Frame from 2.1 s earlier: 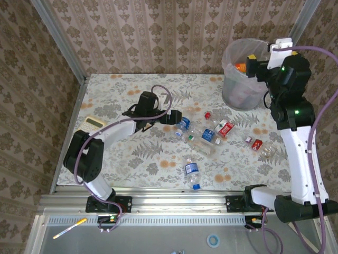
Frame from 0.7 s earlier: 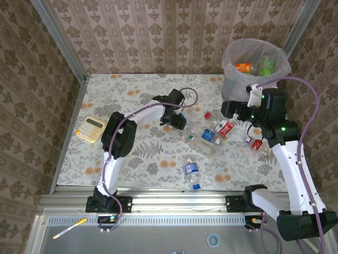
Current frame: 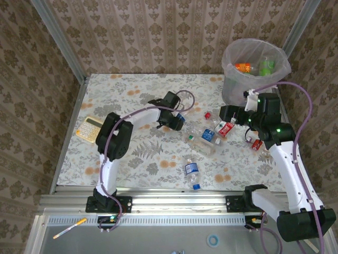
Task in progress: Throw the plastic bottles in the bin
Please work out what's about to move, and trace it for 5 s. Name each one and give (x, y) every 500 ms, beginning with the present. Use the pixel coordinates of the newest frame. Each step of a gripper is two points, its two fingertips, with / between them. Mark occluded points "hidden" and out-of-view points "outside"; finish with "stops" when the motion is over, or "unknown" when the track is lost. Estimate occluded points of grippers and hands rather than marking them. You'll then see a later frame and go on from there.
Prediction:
clear bottle with blue label and pale cap: (181, 114) (181, 113) (186, 113) (198, 116) (205, 119) (208, 120) (210, 121) stops
robot's left gripper: (172, 123)/(179, 126) (173, 122)/(180, 125) (175, 118)/(183, 122) (190, 121)/(196, 126) (196, 123)/(202, 128) (199, 123)/(204, 129) (201, 125)/(205, 131) (201, 126)/(205, 131) (197, 118)/(206, 131) (194, 117)/(204, 129) (194, 117)/(203, 129)
robot's right gripper: (222, 110)/(240, 111) (222, 110)/(240, 111) (220, 112)/(237, 114) (215, 111)/(230, 114) (212, 112)/(224, 116) (211, 111)/(222, 115) (211, 111)/(220, 114) (211, 111)/(219, 114) (212, 112)/(220, 115) stops

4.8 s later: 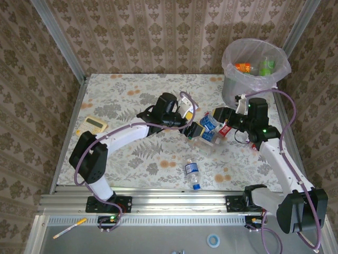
clear bottle with blue label and pale cap: (212, 121) (213, 122) (220, 122) (244, 95) (268, 67) (268, 45) (250, 48) (238, 59) stops
robot's left gripper: (194, 117)/(204, 129) (194, 117)/(203, 129) (193, 116)/(203, 128) (189, 116)/(200, 126) (189, 117)/(200, 128) (186, 116)/(197, 126) (182, 117)/(194, 126) (179, 120)/(192, 128) (180, 124)/(193, 132) (178, 132)/(192, 140) (175, 141)/(189, 148)
robot's right gripper: (213, 112)/(221, 115) (214, 113)/(222, 116) (220, 113)/(229, 116) (255, 89)/(271, 91) (262, 68)/(281, 68) (260, 50)/(278, 50) (256, 44)/(282, 47) (257, 50)/(284, 53) (250, 61)/(275, 63) (242, 76)/(265, 77) (236, 90)/(257, 91)

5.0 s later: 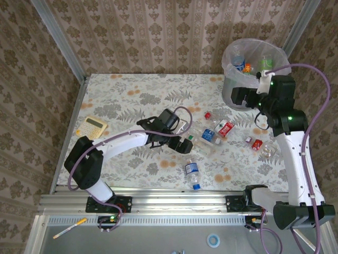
clear bottle with blue label and blue cap: (192, 171) (192, 171) (192, 171) (191, 168) (190, 165) (191, 156) (196, 138) (202, 132) (204, 131) (207, 133) (213, 134)
robot's left gripper: (175, 141)/(189, 148) (172, 150)/(188, 157) (180, 162)/(196, 170) (180, 170)/(195, 178) (182, 170)/(190, 176) (184, 159)/(192, 165) (189, 141)/(196, 148) (198, 135)/(204, 142) (199, 136)/(205, 143) (205, 138)/(210, 145) (210, 140)/(214, 147)
robot's right gripper: (236, 90)/(257, 92) (229, 110)/(248, 112) (227, 119)/(246, 121) (227, 123)/(245, 125) (226, 124)/(244, 126) (225, 125)/(242, 127) (220, 123)/(235, 125) (214, 125)/(225, 128) (208, 126)/(218, 128) (205, 130)/(213, 131) (205, 131)/(211, 130)

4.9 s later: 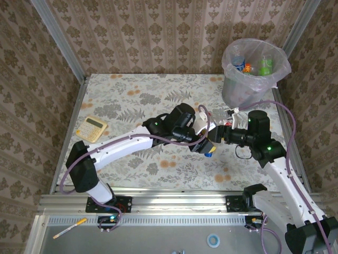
clear bottle with blue label and blue cap: (212, 134) (215, 133) (224, 124) (239, 111) (254, 94) (255, 83) (249, 75) (243, 71) (257, 49) (253, 55) (251, 57)
robot's left gripper: (210, 140)/(214, 147) (210, 138)/(217, 151) (204, 132)/(212, 147) (196, 126)/(206, 140) (190, 118)/(202, 131) (187, 117)/(200, 126) (187, 115)/(199, 122) (185, 112)/(198, 118) (183, 114)/(195, 119) (179, 119)/(192, 123) (183, 132)/(195, 141)
robot's right gripper: (204, 131)/(211, 130) (207, 130)/(213, 129) (215, 122)/(222, 121) (233, 109)/(243, 107) (245, 91)/(257, 88) (246, 76)/(260, 72) (240, 70)/(253, 65) (237, 68)/(249, 62) (247, 44)/(274, 38) (252, 54)/(281, 51) (239, 71)/(264, 69)

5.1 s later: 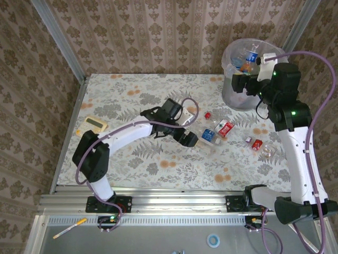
clear bottle with green cap: (201, 145) (201, 145) (201, 145) (201, 145) (201, 145) (200, 146) (199, 148) (202, 146) (208, 143) (218, 127) (250, 75)
robot's left gripper: (183, 132)/(196, 142) (185, 133)/(194, 146) (185, 132)/(188, 149) (186, 131)/(185, 147) (189, 132)/(188, 146) (188, 142)/(188, 149) (187, 146)/(187, 152) (188, 145)/(189, 151) (196, 143)/(198, 150) (198, 131)/(203, 149) (184, 115)/(195, 130)
robot's right gripper: (237, 75)/(262, 73) (232, 91)/(254, 89) (233, 97)/(255, 96) (232, 103)/(254, 102) (232, 105)/(253, 104) (231, 109)/(252, 108) (229, 114)/(250, 115) (219, 135)/(233, 142) (212, 136)/(222, 145) (216, 125)/(221, 129) (252, 77)/(267, 75)

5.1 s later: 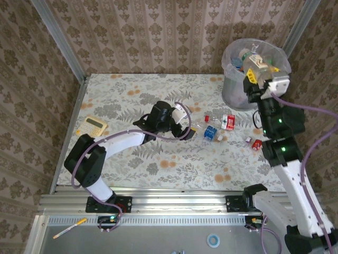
clear bottle with green cap: (256, 65) (262, 42) (249, 65) stops
clear bottle with blue label and white cap: (207, 131) (204, 135) (206, 133) (206, 133) (205, 134) (205, 134) (204, 132) (209, 123) (222, 103) (238, 91) (247, 85)
robot's left gripper: (184, 115)/(195, 129) (186, 111)/(197, 124) (187, 114)/(197, 126) (183, 121)/(195, 131) (182, 120)/(194, 130) (180, 120)/(192, 130) (177, 119)/(190, 129) (177, 118)/(189, 129) (177, 110)/(190, 122) (177, 91)/(192, 108) (173, 87)/(190, 104)
robot's right gripper: (252, 69)/(268, 67) (256, 32)/(283, 31) (257, 55)/(285, 54) (217, 117)/(236, 114) (209, 132)/(227, 127) (204, 136)/(219, 130) (203, 139)/(214, 133) (203, 134)/(214, 128) (218, 111)/(231, 106) (235, 96)/(252, 92) (243, 82)/(263, 78)

